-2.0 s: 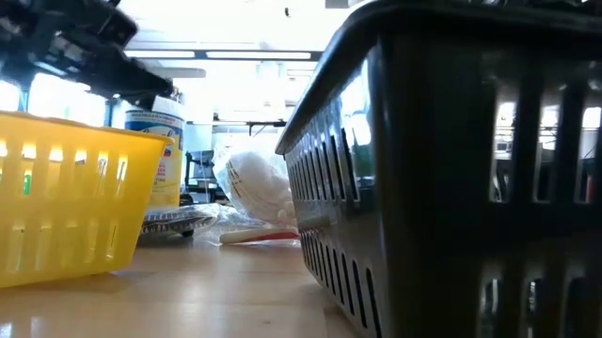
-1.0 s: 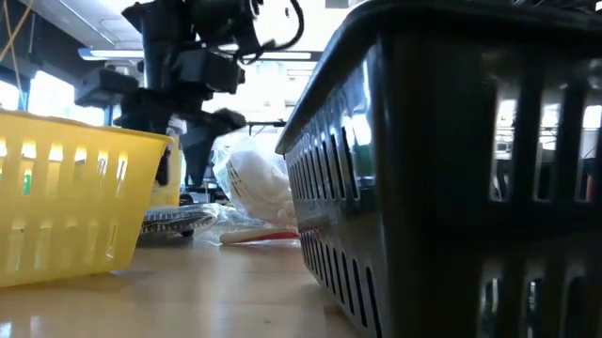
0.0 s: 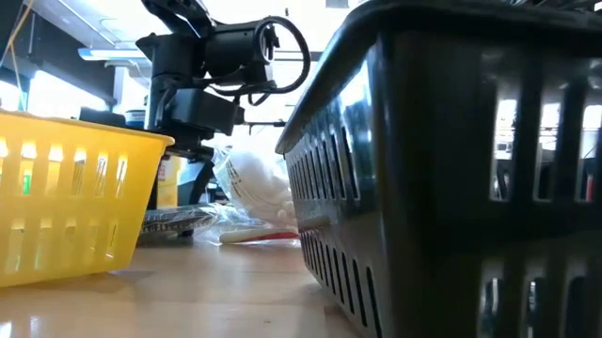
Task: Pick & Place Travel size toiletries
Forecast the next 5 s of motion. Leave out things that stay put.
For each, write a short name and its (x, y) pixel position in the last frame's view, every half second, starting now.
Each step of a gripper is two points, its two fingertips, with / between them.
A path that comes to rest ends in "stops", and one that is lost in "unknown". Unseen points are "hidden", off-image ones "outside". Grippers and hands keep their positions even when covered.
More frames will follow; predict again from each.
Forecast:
dark toiletry in clear wrapper: (181, 222) (181, 204) (181, 126) (135, 62) (109, 51) (116, 47) (84, 26) (30, 44) (14, 95) hidden hidden
robot's left gripper: (174, 231)/(146, 230) (157, 219)/(150, 218) (188, 108)/(184, 107) (147, 33)/(143, 31) (126, 25)/(122, 23) (136, 31)/(132, 29) outside outside (49, 82)/(39, 78) (23, 159)/(11, 157) (16, 202)/outside

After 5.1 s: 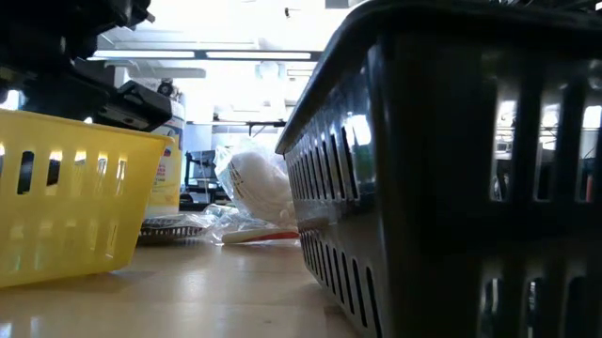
robot's left gripper: outside outside (13, 54)/outside outside (168, 47)/(168, 47) (160, 98)/(160, 98) (159, 111)/(159, 111) (161, 117)/(161, 117) (163, 113)/(163, 113) stops
robot's right gripper: (406, 50)/(406, 50) (406, 50)/(406, 50) (406, 50)/(406, 50) (411, 43)/(410, 43) (411, 43)/(410, 44) (404, 52)/(403, 52) (398, 67)/(398, 68) (393, 76)/(393, 76) (380, 84)/(380, 84) (364, 131)/(364, 131) (344, 198)/(340, 195)

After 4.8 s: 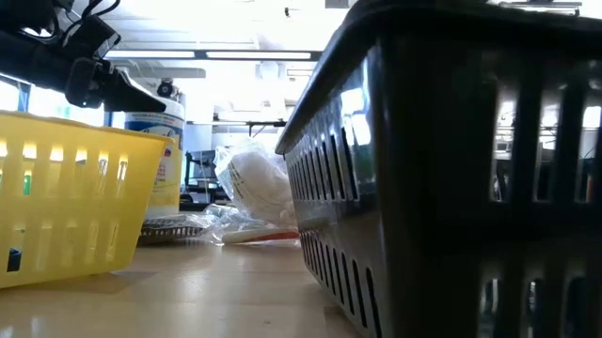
black plastic basket: (450, 173) (450, 173) (450, 173) (450, 173) (450, 173) (450, 173) (450, 173) (450, 173) (450, 173) (450, 173) (449, 187)
robot's right gripper: (343, 176)/(341, 174) (346, 221)/(339, 215) (344, 247)/(339, 239) (341, 242)/(339, 239) (333, 172)/(333, 172) outside outside (509, 61)/(508, 62) (578, 130)/(577, 131) outside (577, 188)/(572, 190)

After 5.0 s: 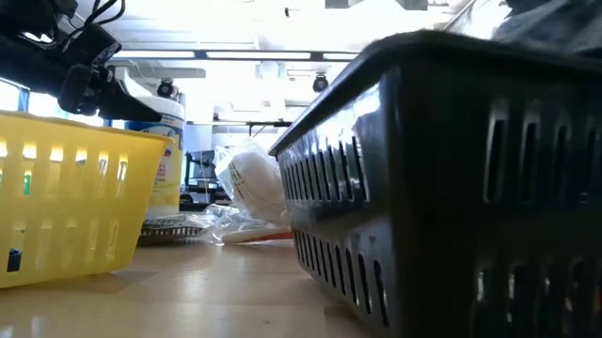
robot's left gripper: (161, 118)/(161, 118) (161, 118)/(161, 118) (161, 118)/(161, 118) (161, 118)/(161, 118) (163, 113)/(163, 113) (172, 81)/(172, 81) stops
robot's right gripper: (577, 188)/(572, 190) (600, 49)/(520, 101) outside outside (486, 32)/(486, 33) (473, 79)/(473, 79) (475, 79)/(475, 79) (473, 54)/(473, 54) (461, 97)/(461, 97) (454, 108)/(454, 108) (406, 82)/(406, 82)

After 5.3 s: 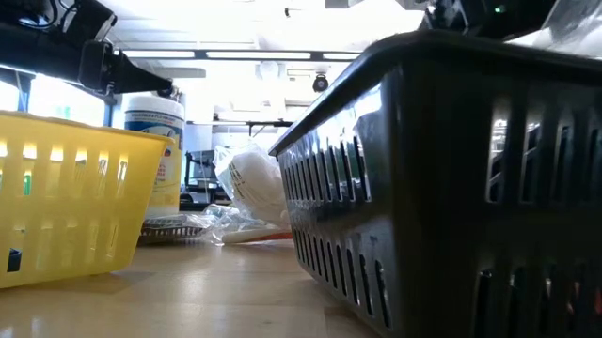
robot's left gripper: (172, 85)/(172, 85) (170, 91)/(170, 91) (170, 91)/(170, 91) (171, 87)/(171, 87) (170, 93)/(170, 93) (170, 93)/(170, 93) (170, 94)/(170, 94) stops
robot's right gripper: (367, 88)/(367, 88) (361, 115)/(361, 115) (387, 174)/(393, 179) (376, 213)/(386, 217) (385, 227)/(391, 223) (366, 204)/(367, 204) (361, 84)/(361, 84) (422, 7)/(421, 8) (475, 16)/(474, 17) (485, 49)/(484, 49) (482, 33)/(481, 33)

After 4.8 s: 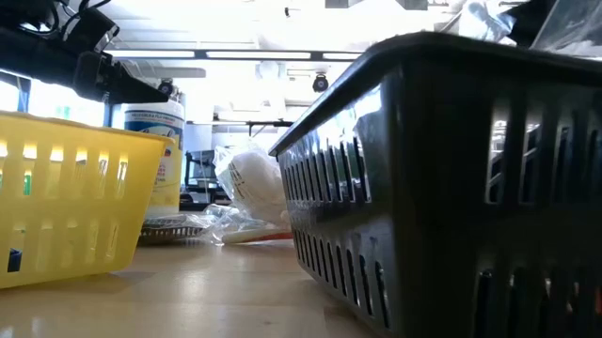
robot's right gripper: (483, 47)/(482, 48) (471, 39)/(471, 39) (521, 77)/(520, 79) (571, 97)/(570, 99) outside outside (543, 114)/(525, 129) outside (453, 12)/(453, 12) (444, 58)/(444, 58) (448, 71)/(448, 72)

